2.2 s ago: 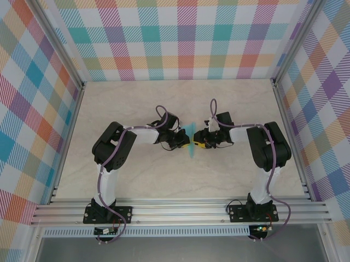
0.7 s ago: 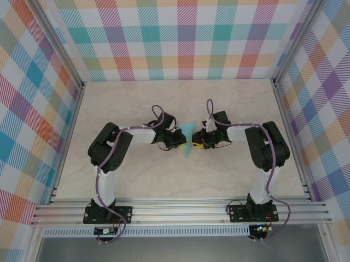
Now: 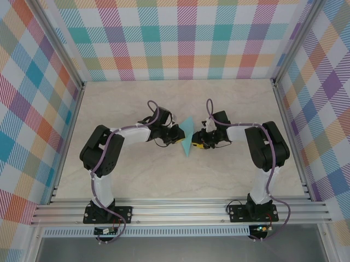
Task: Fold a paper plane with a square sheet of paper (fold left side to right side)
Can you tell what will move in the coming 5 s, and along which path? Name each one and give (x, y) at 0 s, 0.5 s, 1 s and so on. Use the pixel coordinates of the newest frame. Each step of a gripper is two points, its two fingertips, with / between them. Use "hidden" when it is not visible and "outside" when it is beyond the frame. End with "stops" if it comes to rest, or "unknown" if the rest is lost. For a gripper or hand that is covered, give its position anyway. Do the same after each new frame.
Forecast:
robot's left gripper: (183, 138)/(185, 138) (183, 143)/(184, 143) (184, 143)/(184, 143) (184, 143)/(184, 143) (179, 140)/(181, 139) (181, 131)/(185, 129) (184, 132)/(187, 130) (185, 132)/(185, 132) stops
robot's right gripper: (190, 143)/(193, 145) (190, 135)/(194, 137) (189, 132)/(193, 134) (188, 132)/(192, 135) (188, 132)/(192, 135) (188, 132)/(192, 135) (188, 132)/(192, 135) (188, 133)/(191, 135) (188, 132)/(191, 135) (189, 131)/(191, 132) (186, 131)/(187, 132)

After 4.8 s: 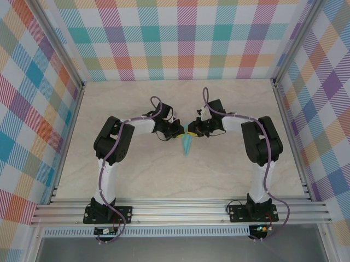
robot's left gripper: (184, 134)/(184, 134) (184, 134)/(184, 134) (184, 134)/(184, 134) (180, 134)/(183, 132) (184, 137)/(187, 135) (192, 147)/(195, 145) (191, 147)/(194, 146) (189, 149)/(192, 148) (189, 151)/(191, 150) (188, 153)/(191, 152) (189, 156)/(191, 155)

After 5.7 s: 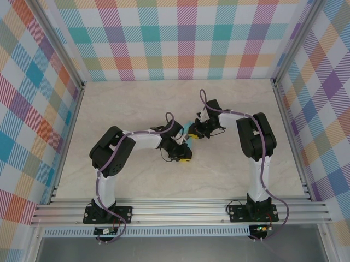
robot's left gripper: (189, 161)/(192, 160) (190, 154)/(192, 154) (192, 152)/(195, 152) (191, 154)/(193, 154) (191, 154)/(192, 154) (192, 154)/(192, 154) (191, 154)/(192, 154) (191, 154)/(194, 153) (191, 138)/(195, 137) (187, 136)/(189, 135) (189, 139)/(190, 138)
robot's right gripper: (188, 135)/(189, 136) (188, 135)/(189, 136) (188, 135)/(189, 136) (191, 132)/(192, 133) (191, 135)/(191, 135) (188, 138)/(188, 138) (190, 133)/(190, 133) (194, 126)/(195, 127) (196, 131)/(197, 132) (193, 133)/(195, 133) (189, 135)/(191, 136)

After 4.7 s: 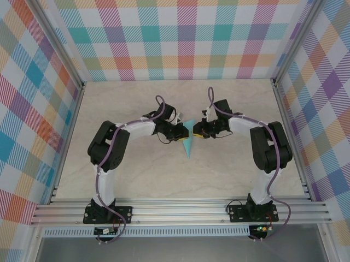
robot's left gripper: (187, 138)/(189, 137) (189, 140)/(190, 139) (180, 138)/(182, 137) (184, 142)/(187, 141) (189, 147)/(192, 147) (188, 149)/(190, 148) stops
robot's right gripper: (191, 133)/(193, 134) (189, 135)/(190, 136) (188, 134)/(189, 135) (185, 134)/(186, 135) (185, 134)/(186, 135) (189, 132)/(189, 132) (188, 136)/(188, 136) (187, 138)/(187, 138) (188, 135)/(188, 135) (191, 125)/(191, 125) (192, 133)/(192, 133)

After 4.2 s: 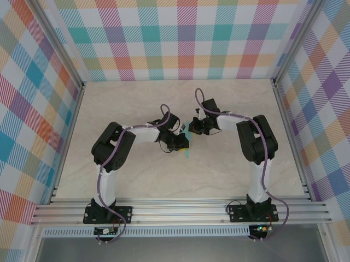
robot's left gripper: (188, 149)/(189, 149) (188, 149)/(189, 149) (188, 149)/(188, 149) (188, 149)/(188, 149) (188, 149)/(188, 149) (188, 149)/(188, 149) (188, 149)/(188, 149) (187, 149)/(190, 148) (173, 124)/(180, 122) (162, 129)/(170, 128) (159, 129)/(168, 128)
robot's right gripper: (189, 130)/(189, 130) (192, 124)/(192, 124) (189, 139)/(189, 139) (186, 136)/(186, 136) (187, 133)/(187, 133) (188, 126)/(188, 126) (189, 124)/(189, 124) (192, 115)/(193, 115) (194, 115)/(201, 117) (187, 136)/(189, 137) (194, 134)/(194, 134)

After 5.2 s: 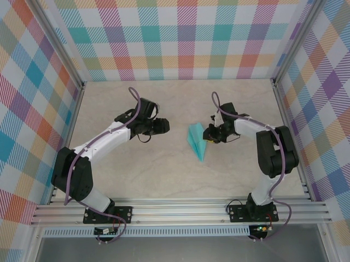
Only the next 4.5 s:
teal folded paper: (197, 139) (200, 139) (200, 139) (195, 141) (194, 138) (197, 118) stops
robot's left gripper: (159, 129)/(167, 128) (154, 128)/(165, 126) (153, 128)/(164, 126) (152, 128)/(163, 126) (151, 129)/(162, 127) (148, 130)/(160, 128) (148, 130)/(160, 128) (148, 131)/(160, 130) (146, 130)/(158, 129) (112, 127)/(126, 123)
robot's right gripper: (203, 139)/(204, 140) (203, 138)/(210, 138) (198, 148)/(204, 148) (193, 149)/(197, 149) (195, 145)/(196, 145) (197, 123)/(198, 123) (196, 125)/(198, 125) (195, 127)/(199, 126) (195, 125)/(202, 124) (220, 122)/(241, 121)

